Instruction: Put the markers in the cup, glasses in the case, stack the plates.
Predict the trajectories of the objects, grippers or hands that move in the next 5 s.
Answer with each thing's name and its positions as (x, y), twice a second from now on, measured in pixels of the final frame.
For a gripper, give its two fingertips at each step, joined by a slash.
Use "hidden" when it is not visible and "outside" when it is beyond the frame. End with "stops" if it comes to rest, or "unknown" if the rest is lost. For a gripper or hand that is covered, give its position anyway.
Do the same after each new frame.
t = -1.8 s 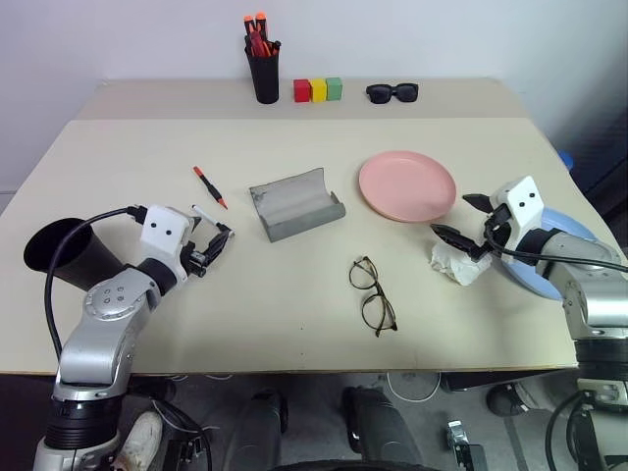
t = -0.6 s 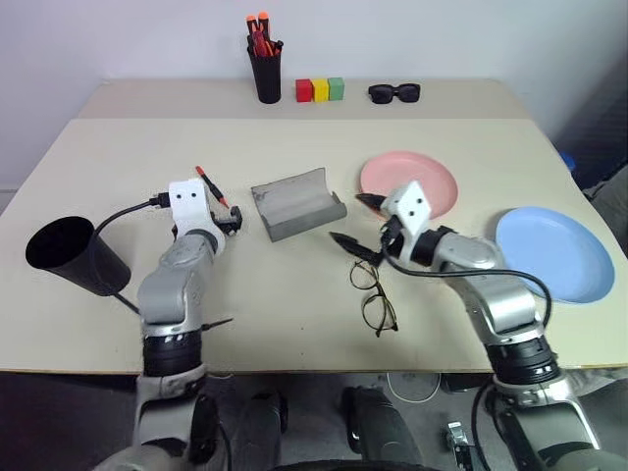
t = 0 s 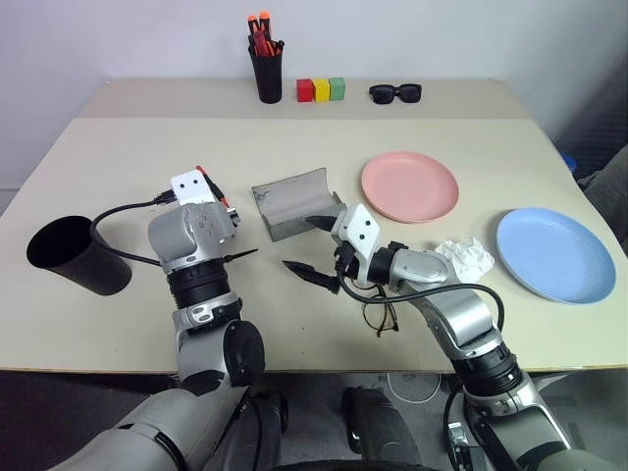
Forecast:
red and black marker: (211, 186) hidden (211, 186) (211, 186) (211, 186) (211, 186) hidden hidden hidden (10, 140) (9, 195)
left gripper: (206, 217)/(218, 214) (199, 193)/(208, 191) (78, 214)/(87, 212) (31, 229)/(39, 227) (14, 236)/(46, 218) (51, 170)/(112, 151) (148, 161)/(195, 151) (172, 182)/(194, 176) (104, 170)/(119, 166) (35, 158)/(44, 157) (22, 208)/(30, 207)
right gripper: (304, 219)/(282, 261) (308, 221)/(285, 263) (286, 207)/(266, 257) (269, 207)/(251, 261) (265, 210)/(247, 264) (267, 207)/(247, 259) (277, 199)/(254, 246) (288, 198)/(264, 242) (287, 203)/(265, 249) (287, 207)/(267, 256) (274, 209)/(257, 260)

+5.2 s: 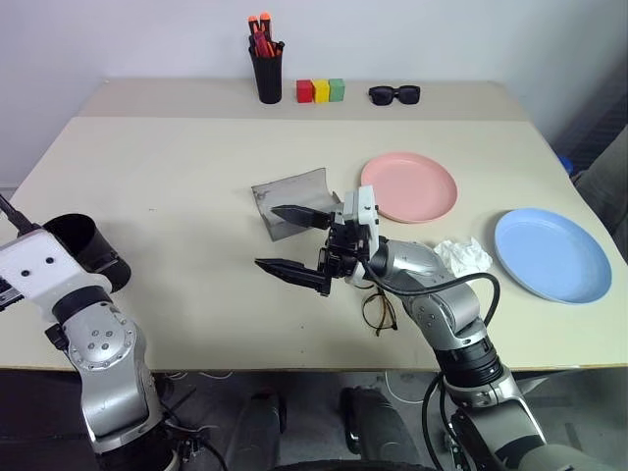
red and black marker: (12, 213) (73, 238) stops
gray glasses case: (297, 205) (297, 205) (297, 205) (297, 205) (293, 222) (289, 243) (286, 249) (286, 249) (286, 249) (285, 250) (282, 252)
round-framed eyeglasses: (374, 295) (374, 295) (374, 295) (374, 295) (374, 295) (374, 295) (374, 295) (374, 295) (376, 290) (342, 262) (286, 237)
left gripper: (23, 228)/(31, 226) (8, 242)/(65, 216) (137, 129)/(194, 138) (282, 203)/(312, 228) (286, 230)/(303, 249) (281, 262)/(285, 270) (291, 235)/(297, 263) (285, 300)/(290, 332) (278, 312)/(285, 343) (261, 295)/(274, 322) (242, 276)/(257, 294)
right gripper: (270, 209)/(254, 260) (274, 208)/(255, 258) (297, 203)/(278, 249) (391, 213)/(362, 250) (406, 222)/(378, 259) (407, 228)/(380, 264) (400, 257)/(376, 288) (391, 271)/(364, 290) (383, 277)/(372, 284) (346, 253)/(343, 257) (290, 222)/(287, 233)

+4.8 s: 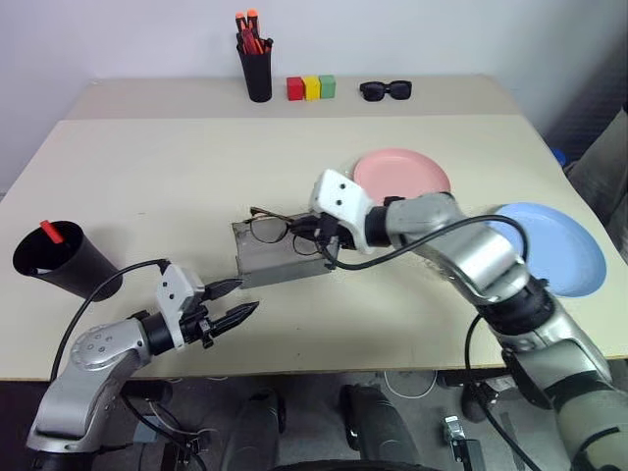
gray glasses case: (282, 252) (282, 252) (282, 252) (282, 256) (283, 260) (285, 273) (286, 281) stops
round-framed eyeglasses: (287, 232) (285, 245) (282, 259) (284, 261) (284, 265) hidden hidden hidden hidden hidden hidden
pink plate: (408, 186) (408, 186) (408, 186) (408, 186) (408, 186) (408, 186) (408, 186) (414, 183) (449, 196) (502, 222) (554, 248)
left gripper: (243, 281)/(260, 302) (239, 268)/(252, 282) (235, 256)/(244, 262) (250, 230)/(254, 233) (265, 223)/(268, 228) (270, 244)/(274, 249) (282, 252)/(286, 257) (293, 248)/(297, 252) (306, 252)/(310, 256) (324, 256)/(328, 260) (342, 260)/(345, 265)
right gripper: (291, 223)/(289, 228) (288, 222)/(286, 242) (285, 221)/(283, 256) (324, 228)/(317, 261) (363, 232)/(350, 264) (379, 231)/(363, 262) (393, 214)/(375, 241) (399, 205)/(389, 219) (425, 214)/(416, 227) (470, 227)/(454, 249) (516, 239)/(493, 272)

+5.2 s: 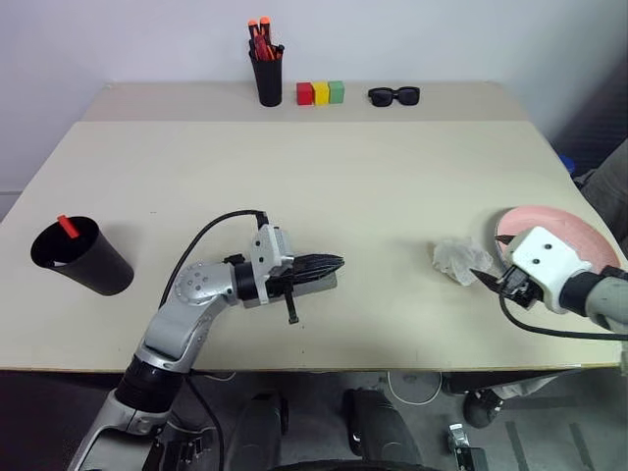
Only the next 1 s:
crumpled white tissue: (461, 260) (464, 257) (551, 223)
right gripper: (494, 237)/(469, 269) (473, 258)/(468, 267) (558, 230)/(553, 236)

